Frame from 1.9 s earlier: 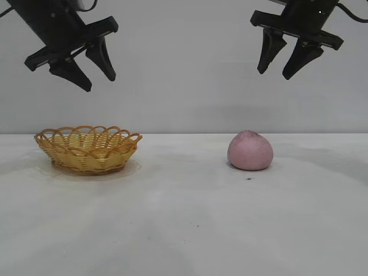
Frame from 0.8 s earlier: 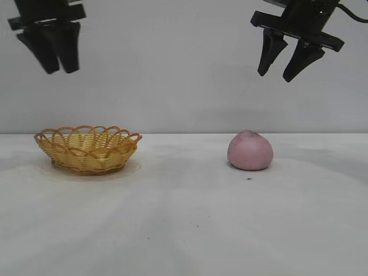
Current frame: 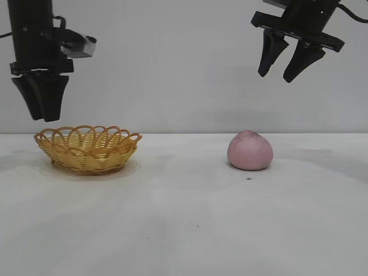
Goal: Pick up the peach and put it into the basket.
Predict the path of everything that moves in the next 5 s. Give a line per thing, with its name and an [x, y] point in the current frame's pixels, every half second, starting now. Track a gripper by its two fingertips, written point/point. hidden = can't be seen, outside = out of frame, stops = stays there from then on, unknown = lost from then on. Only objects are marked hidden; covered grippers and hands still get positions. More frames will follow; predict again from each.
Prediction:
yellow wicker basket: [88, 150] [88, 150] [87, 150] [117, 124] [140, 121] [157, 123] [165, 132] [167, 146] [167, 150] stops
left gripper: [37, 120]/[52, 121] [46, 136]/[59, 138] [55, 144]/[63, 146] [77, 117]/[83, 115] [90, 114]/[98, 109] [102, 125]/[108, 118] [112, 141]/[117, 133] [114, 152]/[122, 142] [110, 159]/[133, 139] [54, 118]/[69, 106] [0, 76]/[1, 76]
right gripper: [262, 76]/[287, 82] [262, 76]/[287, 82] [262, 77]/[288, 83] [263, 77]/[289, 83] [263, 77]/[289, 83] [265, 77]/[290, 83] [265, 77]/[291, 83] [265, 77]/[291, 83] [266, 78]/[291, 84] [266, 80]/[292, 86] [267, 81]/[293, 88]

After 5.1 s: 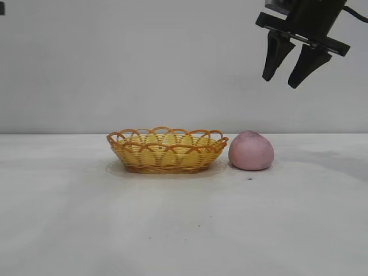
pink peach: [250, 151] [250, 151] [250, 151] [250, 151] [250, 151] [250, 151] [250, 151] [250, 151] [251, 147] [240, 117] [187, 91]
right gripper: [266, 81]/[293, 88] [266, 81]/[293, 88] [266, 80]/[292, 87] [266, 80]/[293, 87] [267, 81]/[293, 87] [259, 93]/[285, 98] [250, 112]/[274, 113] [246, 130]/[266, 130] [247, 142]/[263, 140] [239, 111]/[246, 109] [189, 84]/[195, 82]

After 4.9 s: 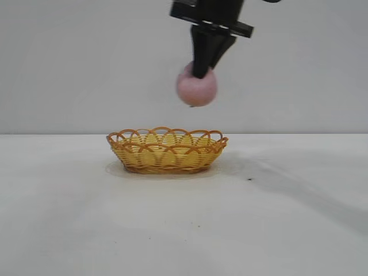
pink peach: [197, 85] [175, 107] [173, 126] [170, 144] stops
right gripper: [198, 78]/[205, 75] [175, 96]/[186, 93] [168, 106]/[187, 104] [160, 116]/[189, 115] [250, 90]/[277, 88] [330, 82]/[358, 82] outside outside outside outside outside

